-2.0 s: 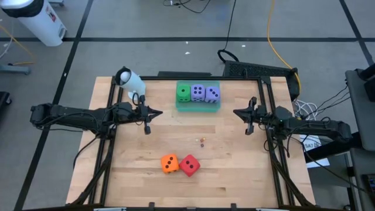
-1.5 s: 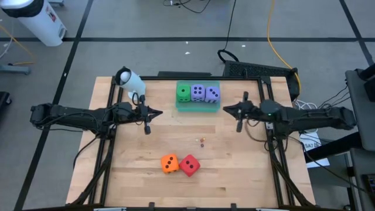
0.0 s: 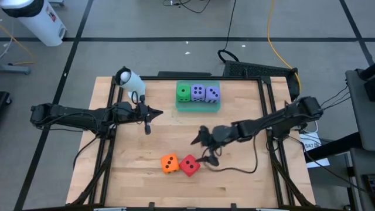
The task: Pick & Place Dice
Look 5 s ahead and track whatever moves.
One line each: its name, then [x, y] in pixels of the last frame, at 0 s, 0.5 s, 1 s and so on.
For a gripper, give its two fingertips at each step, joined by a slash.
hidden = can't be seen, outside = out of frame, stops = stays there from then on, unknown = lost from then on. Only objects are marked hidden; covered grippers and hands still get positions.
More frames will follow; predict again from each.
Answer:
large red die: [189, 165] [189, 165] [189, 166] [189, 166] [189, 163] [198, 145] [220, 121] [216, 104] [201, 98] [198, 99] [194, 99]
robot's right gripper: [195, 161]/[191, 144] [192, 173]/[185, 157] [193, 172]/[184, 158] [193, 173]/[183, 159] [192, 172]/[183, 159] [198, 155]/[191, 138] [223, 129]/[223, 111] [215, 111]/[220, 97] [199, 104]/[202, 90] [199, 107]/[201, 93] [199, 113]/[200, 100]

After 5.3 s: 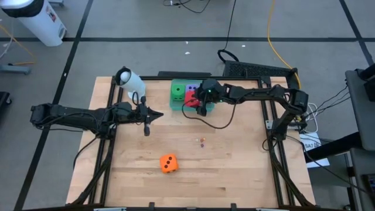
large red die: [192, 100] [198, 103] [204, 106] [207, 108] [204, 102] [203, 98] [196, 104] [191, 105] [183, 106] [181, 103] [181, 101]
robot's right gripper: [198, 114]/[200, 102] [199, 107]/[201, 96] [205, 106]/[207, 97] [206, 111]/[208, 100] [203, 111]/[206, 100] [198, 98]/[206, 90] [192, 108]/[197, 97] [188, 110]/[191, 99] [177, 112]/[178, 100] [180, 104]/[181, 94] [182, 105]/[184, 94]

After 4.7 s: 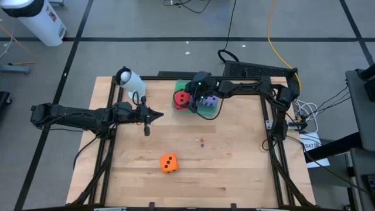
large red die: [182, 101] [181, 101] [181, 99] [184, 96] [188, 93] [191, 93] [191, 96] [191, 96] [190, 99] [187, 104] [186, 108]
large green die: [183, 93] [182, 93] [182, 95] [181, 97] [179, 99] stops
robot's left gripper: [164, 114]/[164, 115] [164, 114]/[164, 115] [164, 114]/[164, 115] [164, 114]/[164, 115] [164, 114]/[164, 114] [164, 114]/[164, 114] [164, 114]/[164, 114] [164, 110]/[164, 111] [170, 112]/[170, 113] [165, 99]/[166, 99] [165, 96]/[166, 96]
robot's right gripper: [180, 105]/[182, 94] [182, 105]/[184, 95] [180, 107]/[181, 96] [190, 93]/[193, 81] [190, 95]/[191, 83] [190, 98]/[190, 86] [190, 101]/[191, 89] [189, 102]/[190, 90] [187, 103]/[192, 92] [183, 112]/[188, 99] [183, 117]/[184, 104]

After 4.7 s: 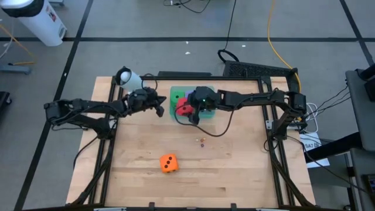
large red die: [185, 107] [187, 110] [188, 112] [189, 114] [189, 116] [190, 117] [191, 117] [191, 119] [192, 120] [190, 116] [188, 108]
robot's left gripper: [166, 97]/[167, 98] [168, 103]/[169, 104] [171, 114]/[171, 115] [174, 120]/[175, 120] [177, 110]/[177, 110] [178, 104]/[179, 105] [177, 105]/[177, 106] [180, 107]/[181, 108] [183, 108]/[183, 109] [183, 107]/[183, 108] [182, 104]/[183, 105]
robot's right gripper: [182, 113]/[185, 100] [185, 116]/[186, 104] [186, 119]/[187, 106] [187, 122]/[188, 110] [189, 122]/[190, 110] [192, 123]/[192, 112] [192, 123]/[193, 113] [192, 124]/[193, 113] [192, 124]/[193, 113] [189, 119]/[189, 108] [185, 112]/[187, 100]

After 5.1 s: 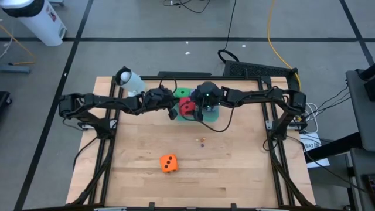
large red die: [187, 106] [181, 108] [188, 107] [186, 111] [184, 115] [182, 118] [182, 115] stops
green plastic tray: [197, 105] [196, 105] [198, 103] [197, 107] [196, 110] stops
large green die: [183, 96] [182, 96] [185, 94] [183, 98] [181, 102] [179, 105] [180, 101] stops
large purple die: [197, 98] [196, 99] [199, 98] [197, 101] [195, 104] [193, 106] [194, 103] stops
robot's left gripper: [181, 102]/[182, 102] [175, 100]/[175, 101] [174, 102]/[175, 102] [173, 102]/[174, 102] [168, 105]/[169, 106] [170, 109]/[171, 109] [170, 109]/[170, 110] [174, 112]/[174, 113] [174, 112]/[175, 112] [172, 110]/[172, 110] [175, 115]/[175, 116]
robot's right gripper: [184, 111]/[186, 98] [178, 113]/[180, 101] [185, 112]/[187, 101] [183, 111]/[184, 100] [185, 119]/[185, 108] [180, 123]/[180, 110] stops

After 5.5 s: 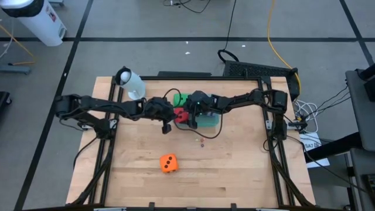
robot's left gripper: [179, 117]/[179, 117] [179, 117]/[179, 118] [178, 117]/[178, 118] [181, 115]/[181, 116] [171, 114]/[171, 115] [169, 115]/[169, 116] [174, 118]/[175, 119] [174, 117]/[174, 118] [170, 113]/[170, 114] [166, 112]/[166, 113] [164, 121]/[164, 122]
robot's right gripper: [179, 123]/[179, 110] [179, 124]/[178, 111] [177, 123]/[176, 108] [185, 117]/[186, 107] [195, 117]/[195, 117] [189, 121]/[189, 121] [188, 117]/[188, 117] [187, 117]/[187, 117] [189, 117]/[189, 117] [203, 116]/[203, 116] [224, 116]/[224, 116]

